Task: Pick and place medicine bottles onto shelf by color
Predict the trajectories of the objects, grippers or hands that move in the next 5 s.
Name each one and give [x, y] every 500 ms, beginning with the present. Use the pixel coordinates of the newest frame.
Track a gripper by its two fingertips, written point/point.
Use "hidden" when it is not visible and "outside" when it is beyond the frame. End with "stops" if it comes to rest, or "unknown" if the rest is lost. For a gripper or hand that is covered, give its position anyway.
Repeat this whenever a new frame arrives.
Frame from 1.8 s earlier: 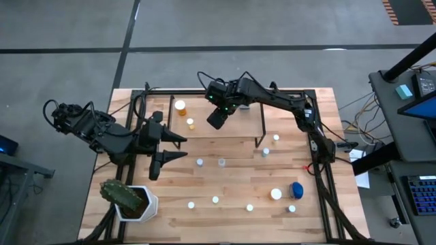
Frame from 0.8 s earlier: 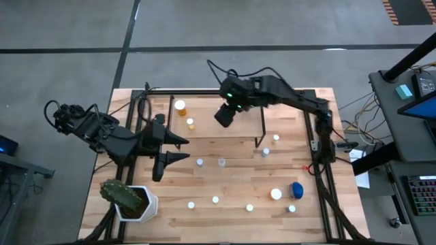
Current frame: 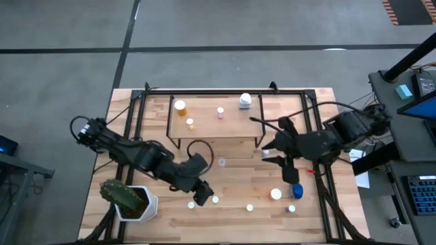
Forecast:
robot's left gripper: [206, 189]/[212, 195] [193, 200]/[201, 206] [186, 201]/[196, 209] [187, 201]/[194, 207] [189, 204]/[194, 207] [194, 207]/[199, 210] [213, 190]/[217, 193] [211, 137]/[215, 140] [202, 107]/[206, 110] [195, 102]/[198, 105] [193, 107]/[197, 109]

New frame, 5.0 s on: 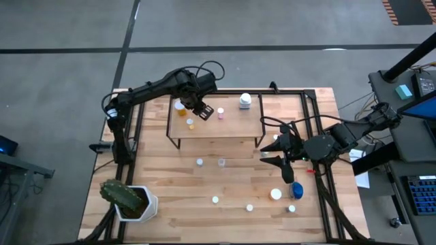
translucent pale blue bottle: [221, 163] [221, 163] [221, 163] [221, 163] [221, 163] [221, 163] [221, 163] [221, 164] hidden hidden [232, 152]
robot's left gripper: [193, 107]/[197, 109] [192, 107]/[197, 111] [192, 103]/[198, 108] [217, 117]/[221, 124] [212, 161]/[209, 173] [194, 183]/[189, 197] [186, 181]/[180, 195] [183, 178]/[177, 192] [183, 177]/[177, 190] stops
robot's right gripper: [260, 159]/[260, 152] [260, 159]/[260, 152] [260, 159]/[261, 152] [256, 164]/[257, 158] [234, 172]/[237, 168] [225, 175]/[232, 172] [217, 167]/[229, 163] [216, 163]/[227, 159] [217, 164]/[225, 161] [219, 165]/[224, 162] [221, 174]/[226, 170]

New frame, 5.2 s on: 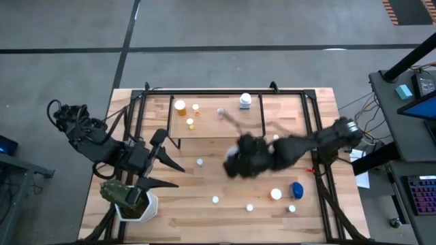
translucent pale blue bottle: [232, 152] hidden hidden hidden hidden [234, 116] stops
robot's left gripper: [184, 173]/[179, 187] [184, 170]/[179, 184] [184, 170]/[179, 184] [184, 170]/[179, 183] [192, 179]/[188, 191] [193, 175]/[196, 181] [196, 167]/[202, 171] [195, 159]/[201, 163] [197, 161]/[203, 165] [199, 162]/[201, 164] [200, 166]/[202, 167]
robot's right gripper: [229, 155]/[234, 151] [237, 115]/[243, 113] [232, 119]/[237, 117] [231, 120]/[238, 117] [231, 121]/[241, 118] [232, 136]/[242, 131] [229, 142]/[238, 137] stops

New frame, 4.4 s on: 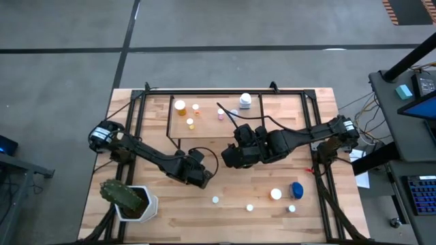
robot's left gripper: [198, 162]/[202, 165] [200, 164]/[202, 165] [200, 170]/[202, 171] [199, 167]/[205, 174] [200, 168]/[205, 174] [202, 172]/[204, 174] [207, 174]/[208, 179] [208, 168]/[209, 174] [208, 168]/[209, 173] [209, 165]/[210, 171] [208, 162]/[210, 173]
robot's right gripper: [229, 144]/[238, 138] [229, 144]/[238, 138] [229, 145]/[238, 139] [229, 147]/[238, 141] [229, 147]/[238, 141] [231, 149]/[238, 141] [224, 171]/[228, 158] [207, 173]/[211, 158] [208, 166]/[212, 153] [208, 161]/[210, 154] [208, 161]/[210, 155]

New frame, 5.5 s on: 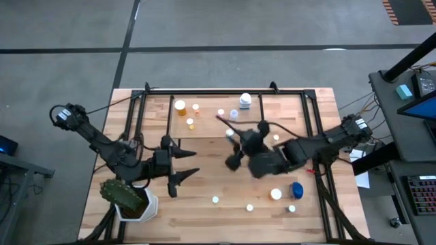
small grey-blue bottle with white cap: [230, 135] [247, 126] [244, 122] [247, 120] stops
robot's left gripper: [197, 154]/[200, 168] [196, 152]/[198, 166] [195, 151]/[197, 165] [194, 151]/[197, 165] [194, 150]/[197, 164] [194, 150]/[197, 164] [194, 150]/[197, 164] [207, 173]/[209, 184] [206, 205]/[209, 215] [215, 195]/[218, 204] [215, 193]/[219, 202]
robot's right gripper: [228, 133]/[231, 130] [244, 125]/[248, 122] [242, 121]/[244, 117] [244, 119]/[247, 115] [245, 115]/[248, 113] [244, 117]/[249, 113] [240, 115]/[247, 109] [245, 137]/[248, 129] [252, 154]/[254, 145] [260, 159]/[261, 150] [260, 159]/[261, 150]

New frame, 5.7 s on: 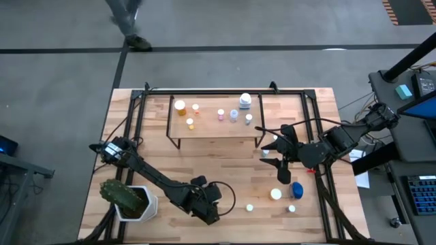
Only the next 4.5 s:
robot's left gripper: [215, 196]/[217, 202] [212, 181]/[215, 185] [180, 122]/[184, 124] [174, 120]/[178, 122] [176, 120]/[180, 122] [175, 119]/[181, 122] [174, 118]/[181, 122] [188, 117]/[194, 121] [201, 133]/[206, 139] [201, 133]/[206, 139]
robot's right gripper: [260, 159]/[261, 150] [260, 159]/[261, 150] [259, 159]/[260, 150] [257, 155]/[259, 145] [257, 152]/[259, 143] [257, 152]/[259, 143] [258, 169]/[259, 162] [259, 203]/[259, 192] [253, 215]/[250, 202] [248, 213]/[246, 204]

